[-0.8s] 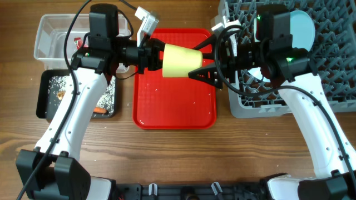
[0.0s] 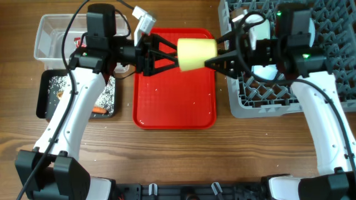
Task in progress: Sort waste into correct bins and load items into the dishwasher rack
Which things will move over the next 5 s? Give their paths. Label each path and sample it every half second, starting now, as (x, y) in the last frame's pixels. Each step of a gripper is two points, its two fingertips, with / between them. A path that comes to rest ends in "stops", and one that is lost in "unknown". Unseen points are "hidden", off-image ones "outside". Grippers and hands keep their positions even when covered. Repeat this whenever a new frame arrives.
yellow cup: (196, 54) (216, 59) (246, 76) (259, 92) (254, 96) stops
robot's left gripper: (182, 52)/(180, 63) (170, 49)/(176, 58) (140, 51)/(163, 54) (139, 51)/(162, 54) (139, 51)/(162, 54) (139, 51)/(162, 54) (139, 51)/(162, 54) (139, 51)/(162, 54) (139, 51)/(162, 54) (139, 51)/(162, 54) (138, 55)/(161, 57)
robot's right gripper: (206, 63)/(206, 48) (214, 58)/(221, 51) (250, 82)/(268, 83) (254, 89)/(273, 91) (245, 88)/(274, 92) (248, 86)/(273, 89) (256, 80)/(290, 82) (247, 95)/(279, 86) (243, 105)/(274, 97) stops

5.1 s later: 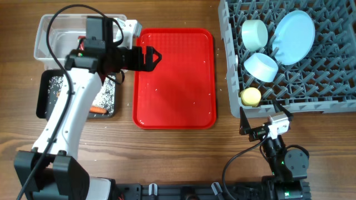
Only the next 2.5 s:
robot's left gripper: (137, 54)/(161, 58) (120, 91)/(146, 99) (112, 105)/(140, 114) stops

